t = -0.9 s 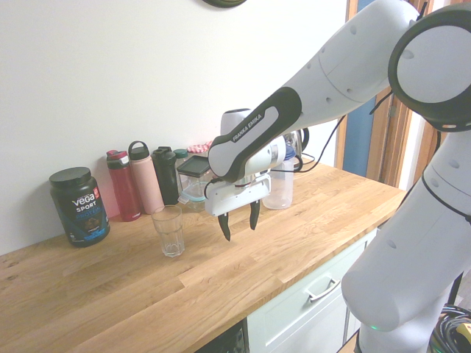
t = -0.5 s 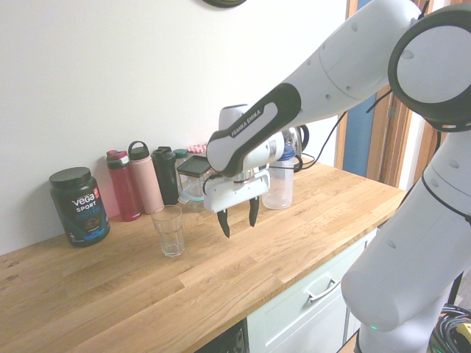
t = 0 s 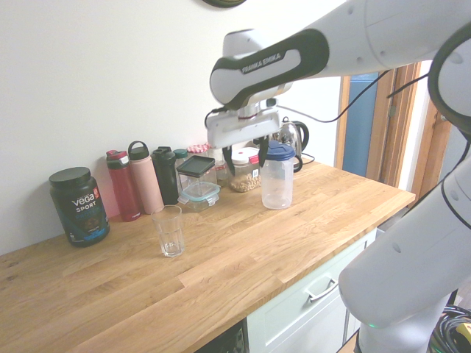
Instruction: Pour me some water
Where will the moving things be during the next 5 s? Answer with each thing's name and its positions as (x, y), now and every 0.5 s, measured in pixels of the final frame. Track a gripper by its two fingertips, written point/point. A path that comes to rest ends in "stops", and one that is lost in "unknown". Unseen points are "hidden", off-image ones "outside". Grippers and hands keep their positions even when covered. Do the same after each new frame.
clear plastic pitcher with blue lid: (277, 175) (277, 175) (277, 175) (277, 175) (277, 175) (277, 175) (271, 164) (250, 154) (214, 175) (201, 184) (203, 184)
robot gripper: (233, 176)/(261, 167) (261, 153)/(288, 148) (267, 160)/(293, 154) (271, 169)/(296, 162) (276, 176)/(297, 169) (280, 175)/(291, 171) (279, 162)/(284, 160) (264, 147)/(269, 145) (231, 162)/(234, 158) (216, 167)/(218, 163) (214, 165)/(215, 161)

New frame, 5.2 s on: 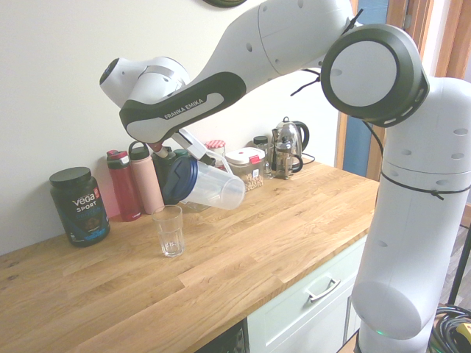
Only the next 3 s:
clear plastic pitcher with blue lid: (203, 183) (203, 182) (209, 168) (225, 156) (245, 160) (262, 164) (279, 169)
robot gripper: (213, 164)/(214, 160) (213, 163)/(214, 160) (222, 149)/(224, 146) (242, 138)/(244, 135) (262, 146)/(265, 143) (276, 156)/(279, 153) (290, 166)/(294, 163)

